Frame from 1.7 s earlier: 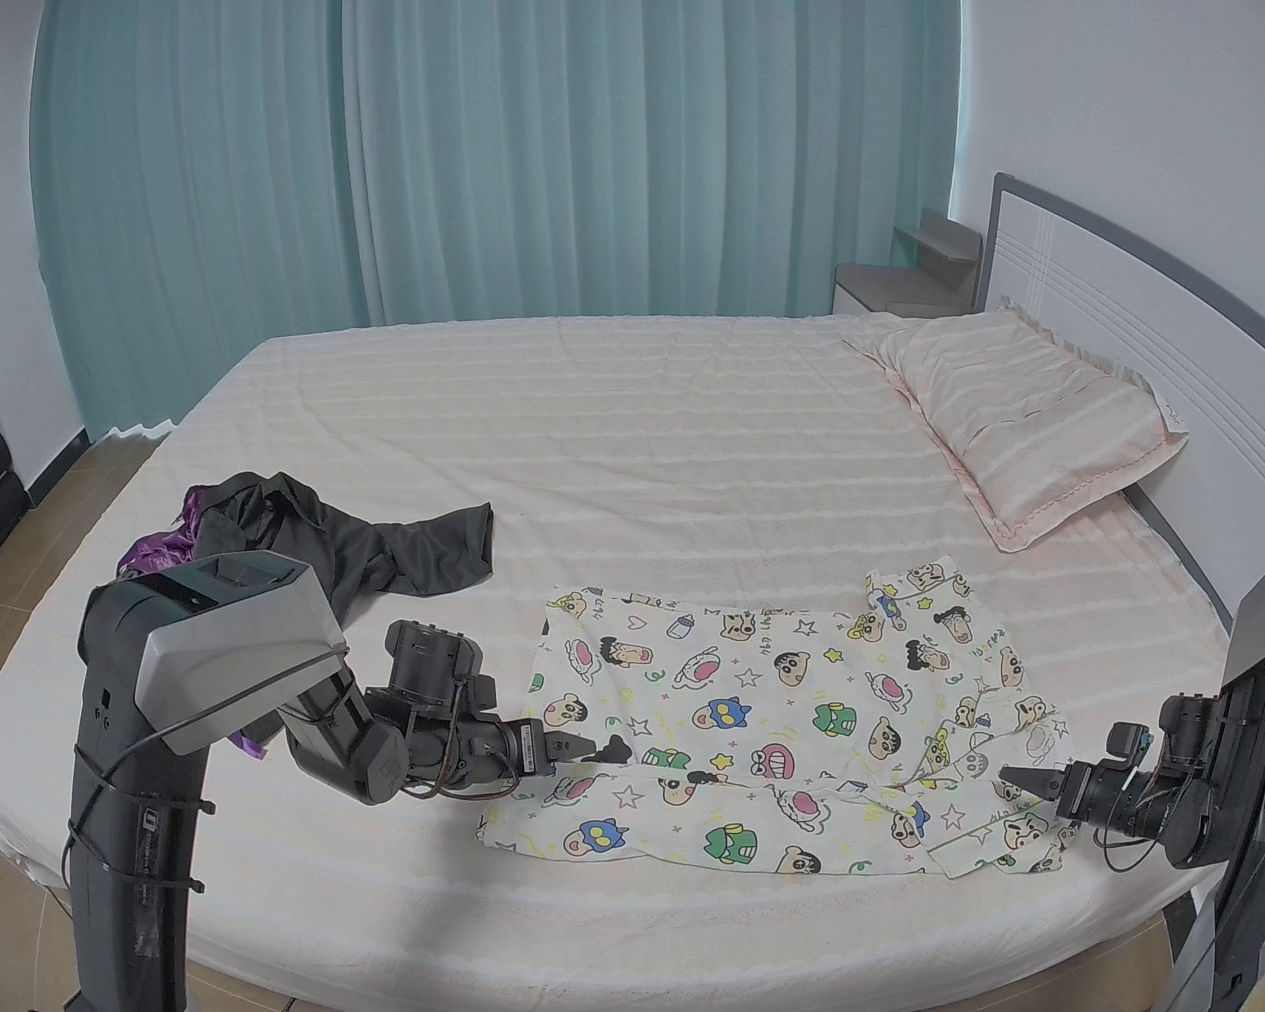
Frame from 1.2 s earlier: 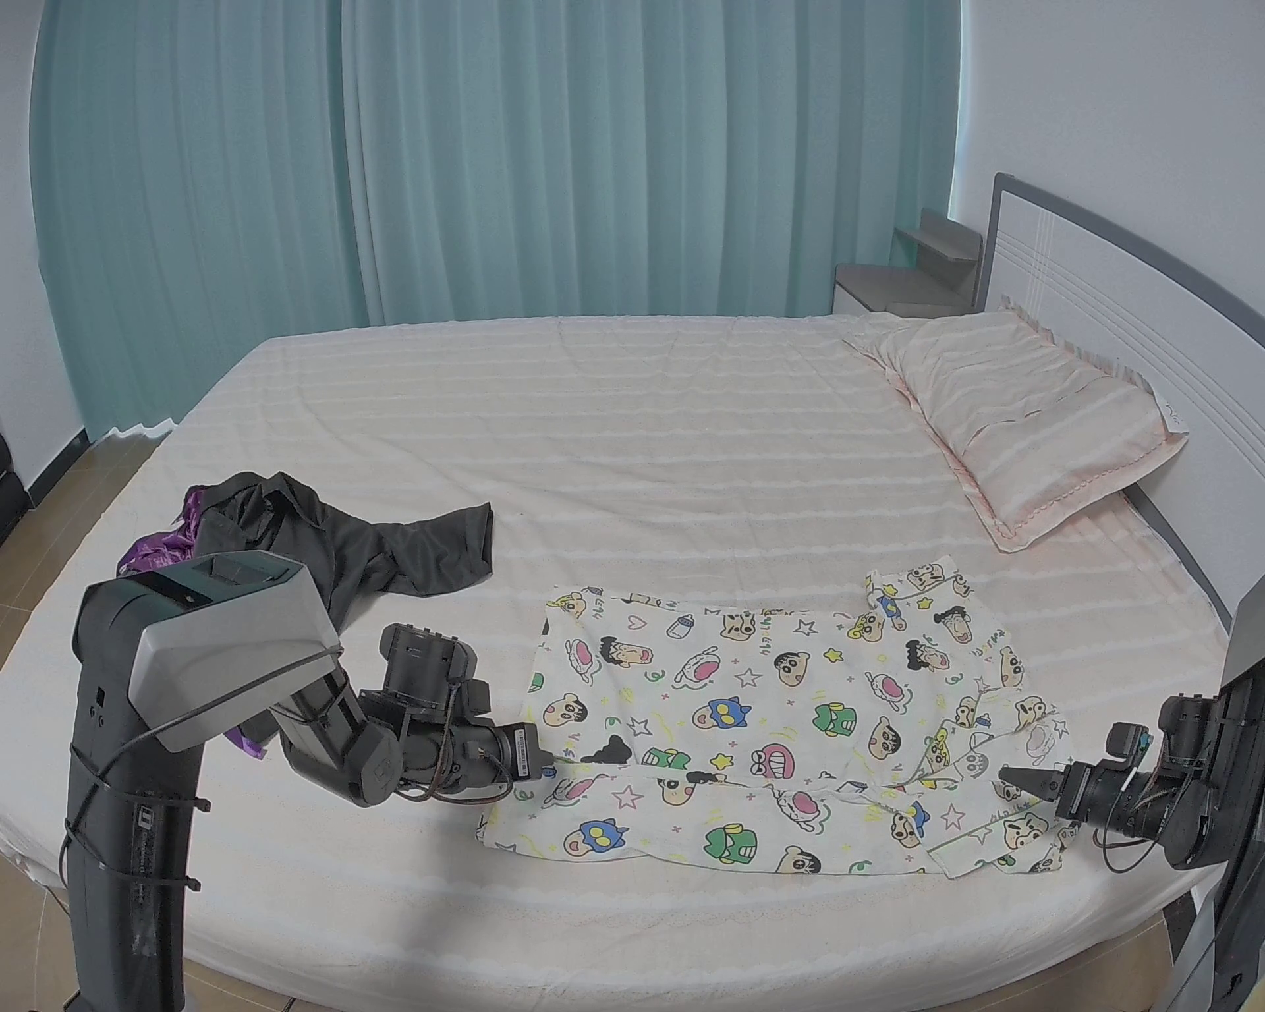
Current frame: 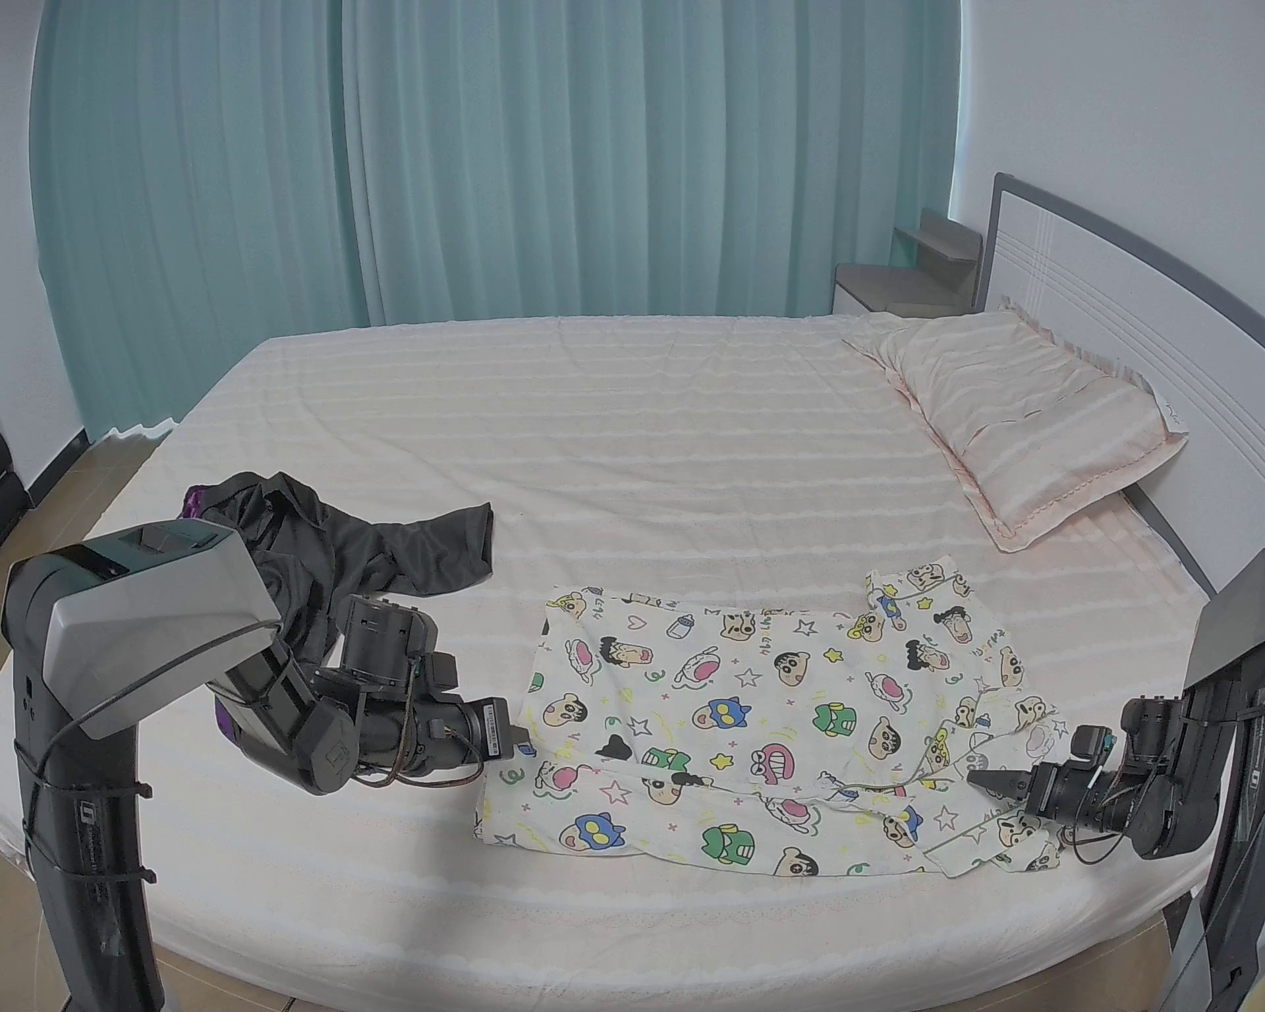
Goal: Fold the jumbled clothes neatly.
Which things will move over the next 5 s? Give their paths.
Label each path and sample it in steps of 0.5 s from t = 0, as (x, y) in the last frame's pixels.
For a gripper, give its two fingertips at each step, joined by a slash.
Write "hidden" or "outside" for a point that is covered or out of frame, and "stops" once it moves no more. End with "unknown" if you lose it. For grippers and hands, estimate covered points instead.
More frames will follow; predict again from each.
white cartoon-print pajama shirt: (785, 731) (785, 731) (786, 727) (787, 725) (788, 725) (788, 725) (793, 747) (781, 751) (706, 761) (678, 783) (678, 787)
robot's left gripper: (522, 735)/(526, 734) (517, 732)/(521, 731) (517, 722)/(520, 721) (540, 724)/(543, 723) (503, 740)/(577, 714) (458, 719)/(521, 663) (459, 734)/(515, 667) (484, 743)/(540, 674) (482, 742)/(539, 674) (474, 733)/(530, 665) (411, 667)/(474, 609)
robot's right gripper: (970, 776)/(1008, 786) (996, 776)/(998, 777) (1017, 741)/(1018, 742) (1021, 726)/(1022, 727) (1010, 717)/(1043, 736) (1042, 697)/(1074, 727) (1045, 696)/(1077, 727) (1032, 694)/(1066, 724) (1019, 695)/(1056, 722) (1008, 698)/(1046, 724) (1006, 699)/(1045, 725)

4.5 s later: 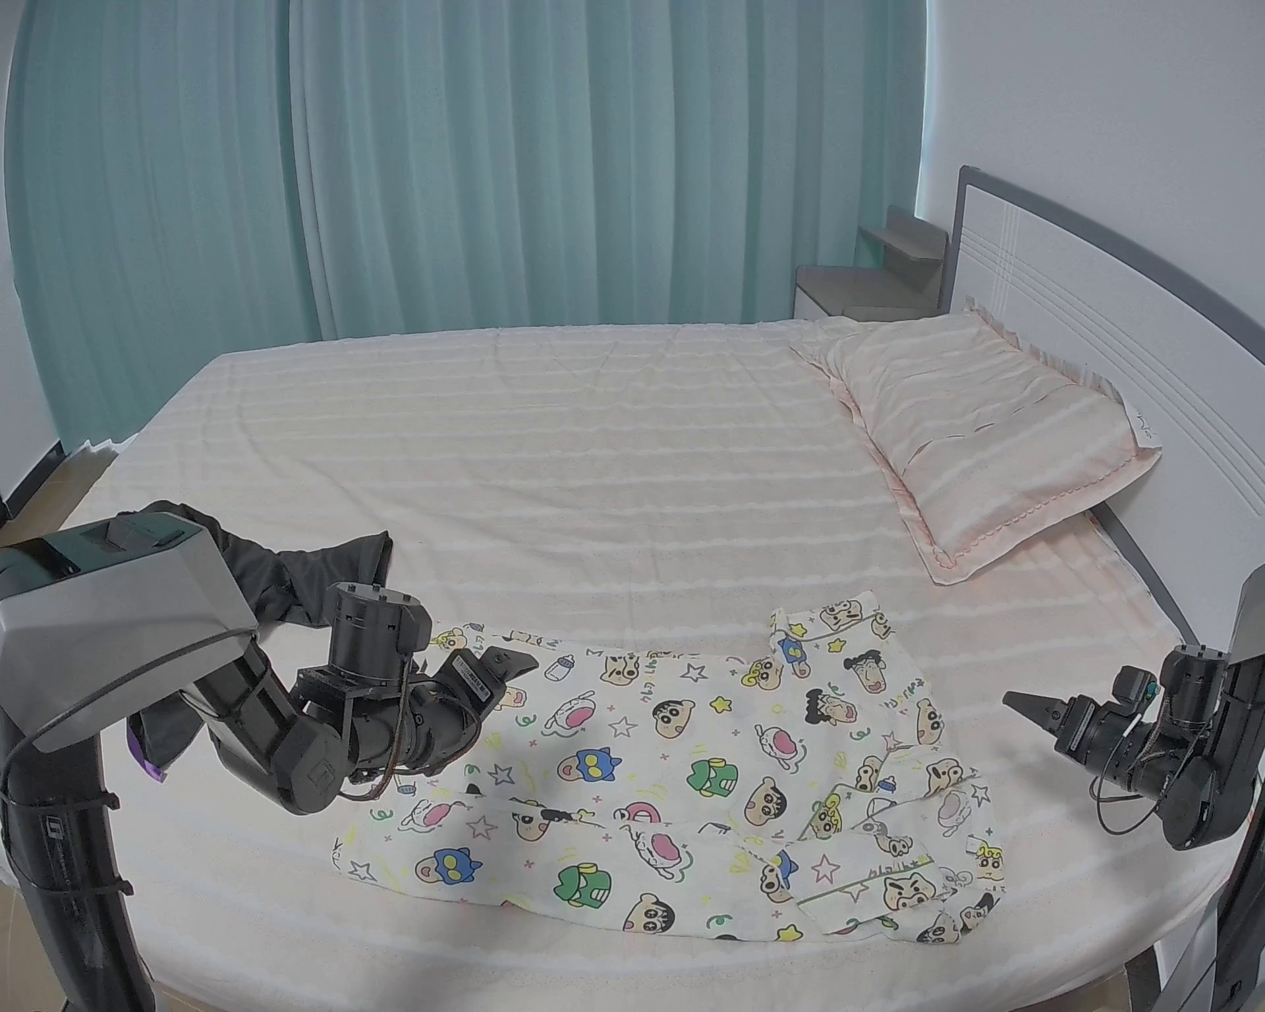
robot's left gripper: (474, 733)/(530, 665) (411, 667)/(474, 609) (400, 624)/(460, 575) (420, 650)/(478, 606) (448, 649)/(480, 625) (443, 616)/(445, 614) stops
robot's right gripper: (1008, 698)/(1046, 724) (1006, 699)/(1045, 725) (995, 707)/(1037, 733) (991, 712)/(1034, 737) (975, 679)/(1018, 705) (927, 624)/(976, 656) (880, 611)/(932, 640) (822, 623)/(879, 648) (849, 607)/(903, 634) (838, 632)/(854, 639) (868, 618)/(871, 619)

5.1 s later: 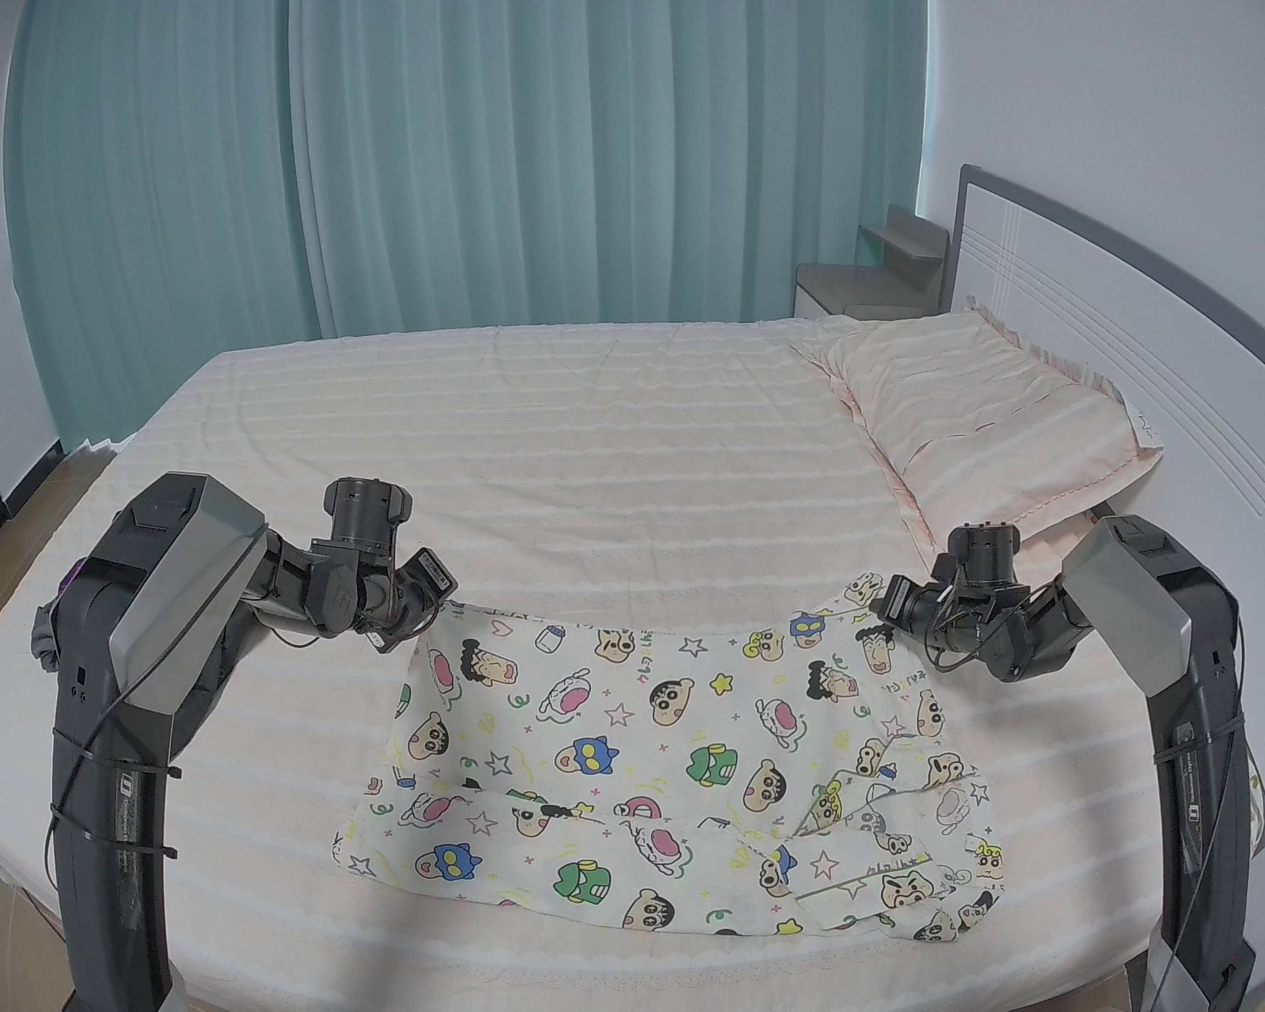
white cartoon-print pajama shirt: (678, 763) (680, 747) (680, 749) (680, 763) (680, 783) (680, 804) (678, 811) stops
robot's left gripper: (433, 605)/(436, 603) (430, 594)/(432, 591) (427, 602)/(430, 599) (425, 626)/(428, 624) (418, 664)/(421, 662) (421, 712)/(424, 710) (416, 750)/(420, 748) (370, 778)/(443, 746) (338, 751)/(384, 682) (342, 694)/(354, 603) (350, 719)/(361, 630)
robot's right gripper: (877, 605)/(880, 606) (897, 580)/(900, 582) (908, 591)/(910, 592) (915, 620)/(917, 621) (920, 671)/(923, 672) (924, 726)/(926, 727) (925, 765)/(928, 765) (908, 767)/(959, 771) (919, 743)/(974, 750) (938, 731)/(996, 742) (895, 743)/(959, 751)

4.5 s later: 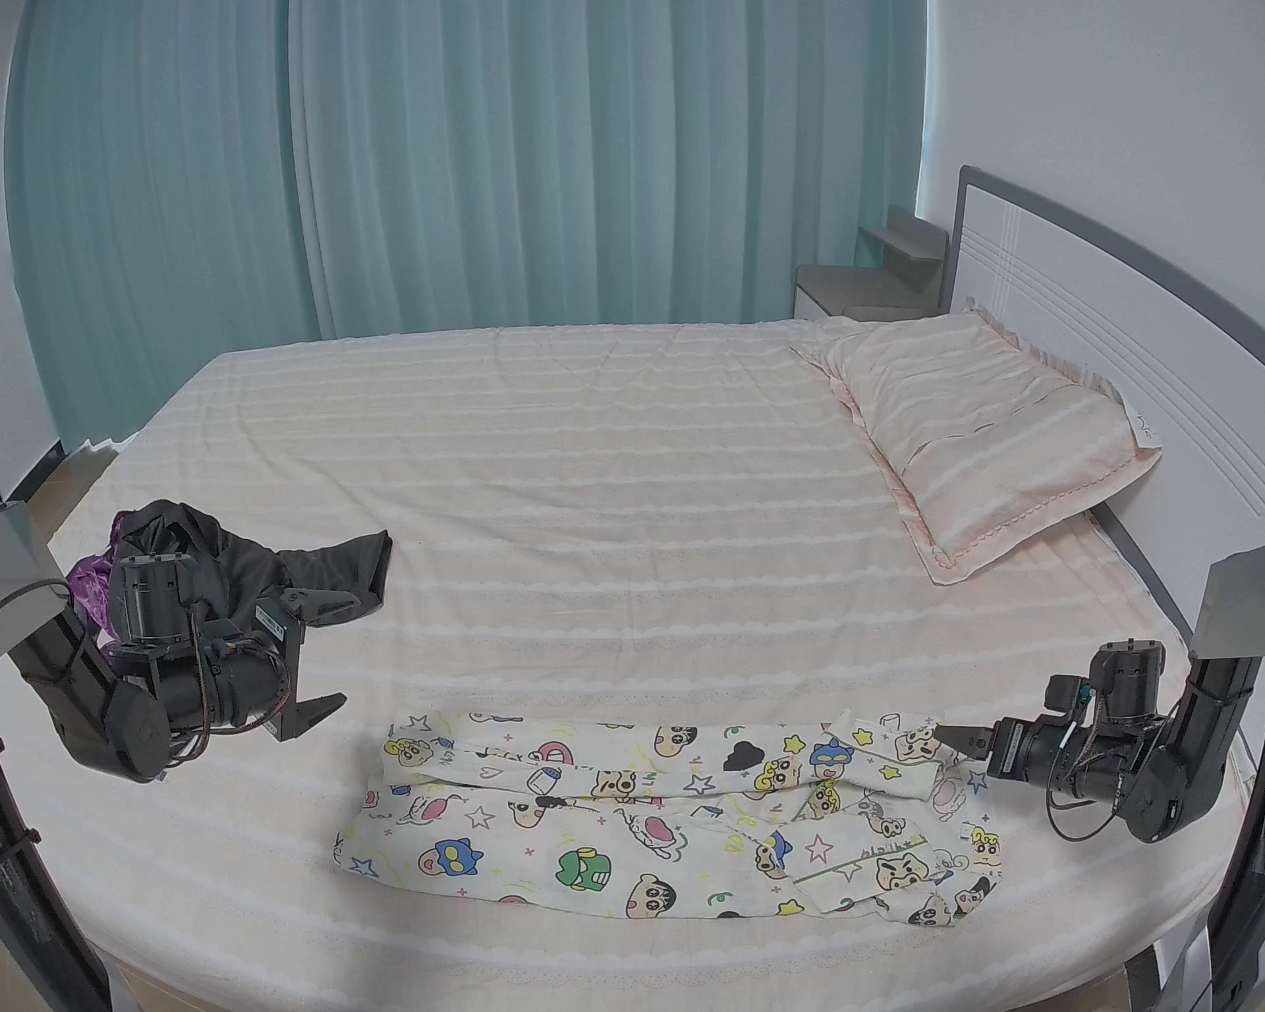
robot's left gripper: (342, 694)/(354, 603) (350, 719)/(361, 630) stops
robot's right gripper: (938, 731)/(996, 742) (895, 743)/(959, 751) (929, 750)/(932, 750) (932, 720)/(935, 720) (921, 698)/(924, 698) (903, 670)/(971, 680) (821, 716)/(894, 727) (802, 773)/(876, 781) (867, 772)/(937, 791) (889, 755)/(953, 789) (903, 752)/(934, 770)

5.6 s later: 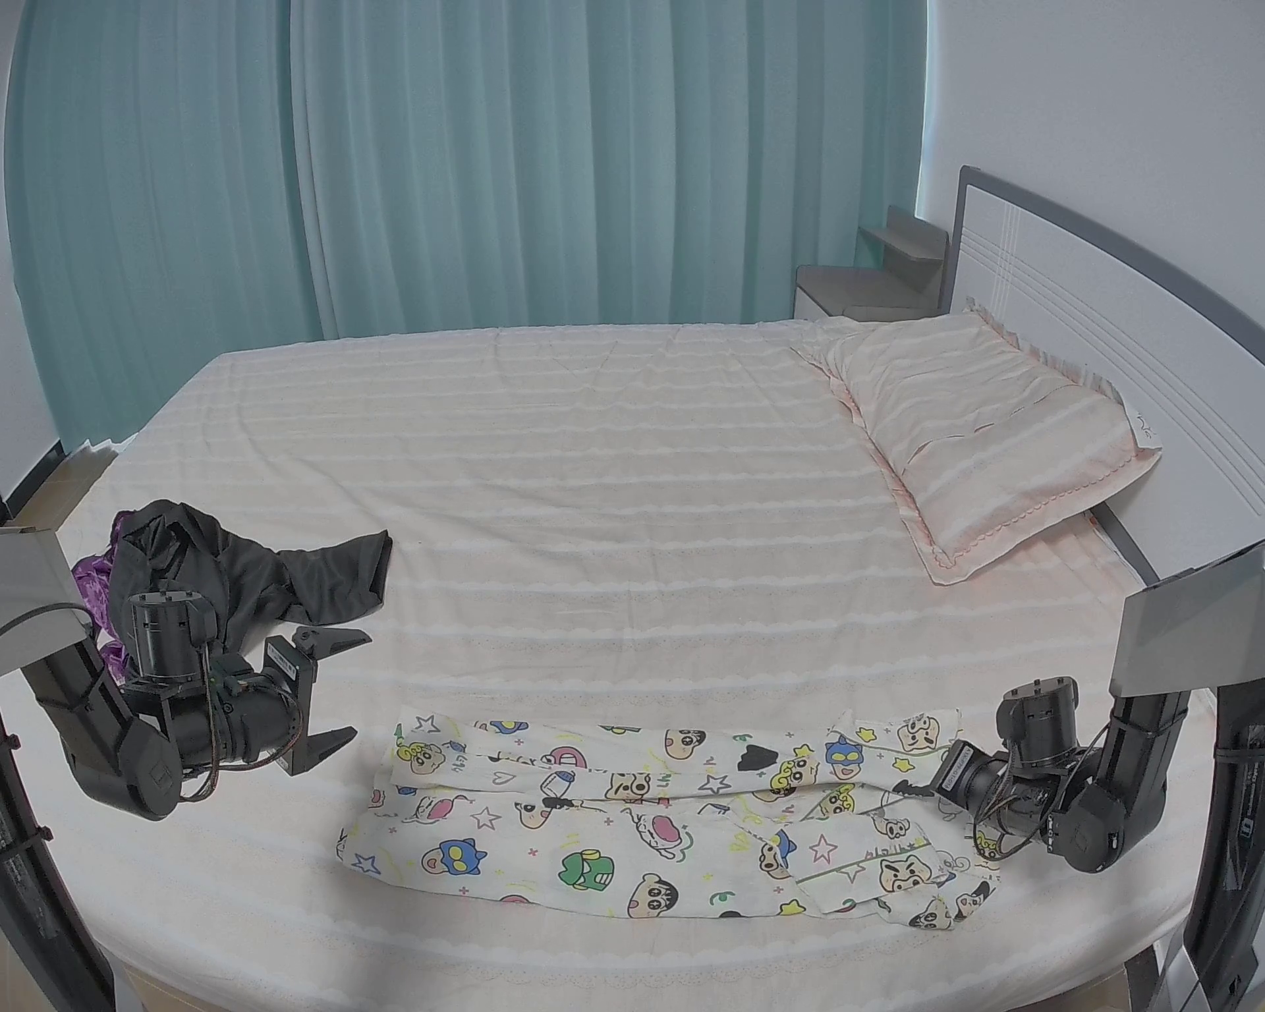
white cartoon-print pajama shirt: (684, 816) (684, 818) (684, 818) (685, 811) (687, 792) (689, 773) (740, 770) (800, 771) (806, 797) stops
robot's left gripper: (353, 727)/(366, 639) (353, 728)/(366, 640) (359, 734)/(374, 646) (362, 741)/(378, 653) (362, 740)/(378, 652) (362, 739)/(378, 652) (360, 739)/(375, 651) (376, 753)/(396, 667) (457, 751)/(510, 688) (525, 748)/(598, 705) (560, 747)/(568, 743)
robot's right gripper: (943, 773)/(946, 775) (925, 755)/(979, 792) (943, 725)/(995, 779) (943, 727)/(993, 780) (938, 729)/(990, 782) (935, 732)/(987, 784) (931, 734)/(984, 785) (928, 734)/(981, 785) (924, 729)/(977, 779) (919, 741)/(973, 789) (919, 743)/(973, 792)

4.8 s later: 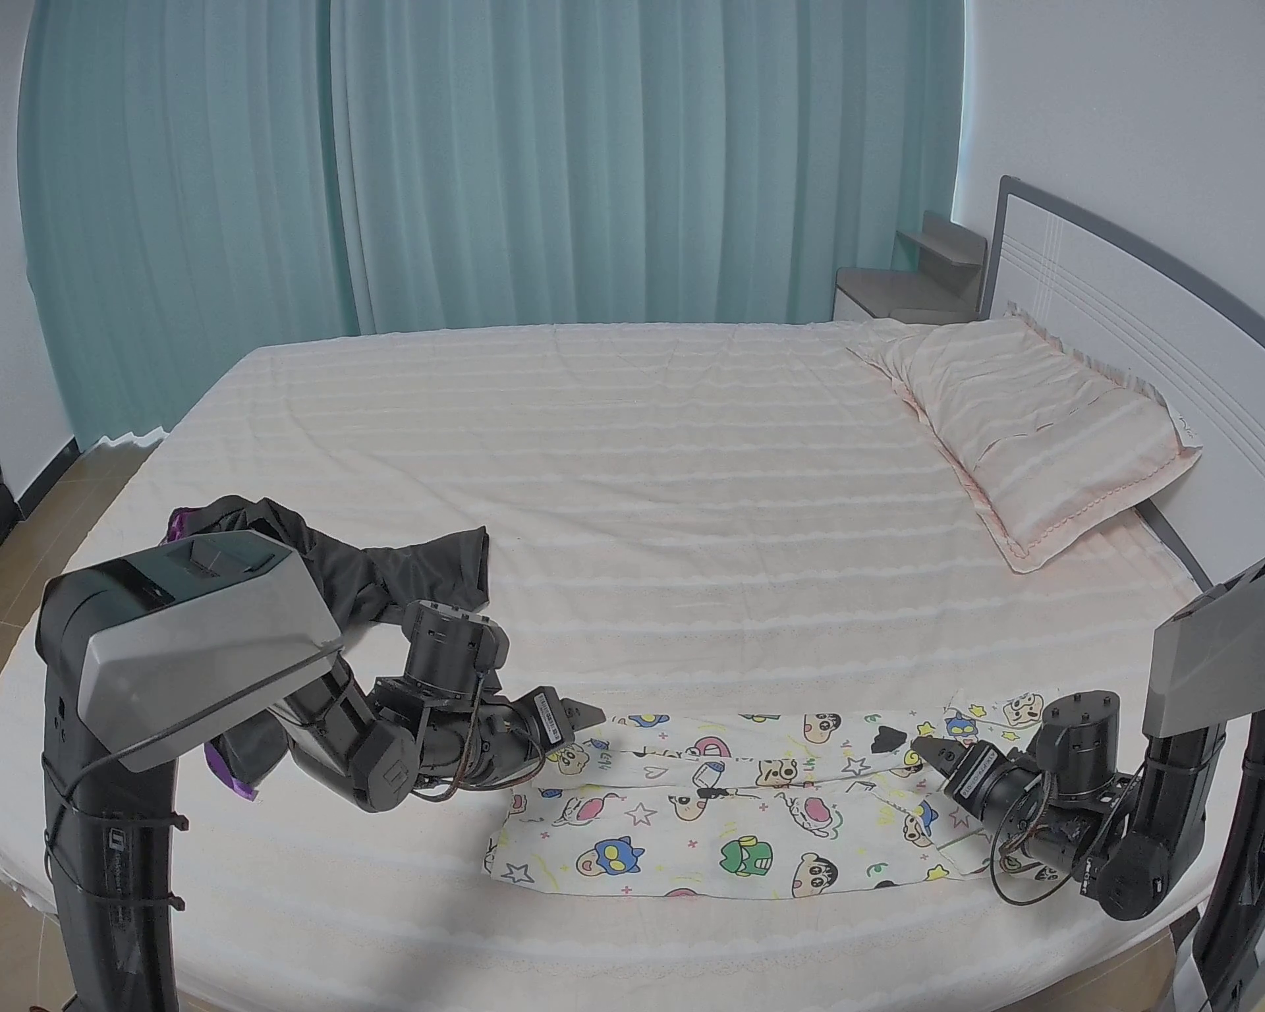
robot's left gripper: (541, 747)/(599, 716) (556, 745)/(559, 744) (542, 797)/(545, 796) (521, 832)/(572, 822) (506, 795)/(587, 762) (522, 789)/(600, 751) (560, 775)/(572, 769) (552, 800)/(556, 799) (533, 845)/(537, 844) (489, 839)/(569, 826) (493, 762)/(570, 719)

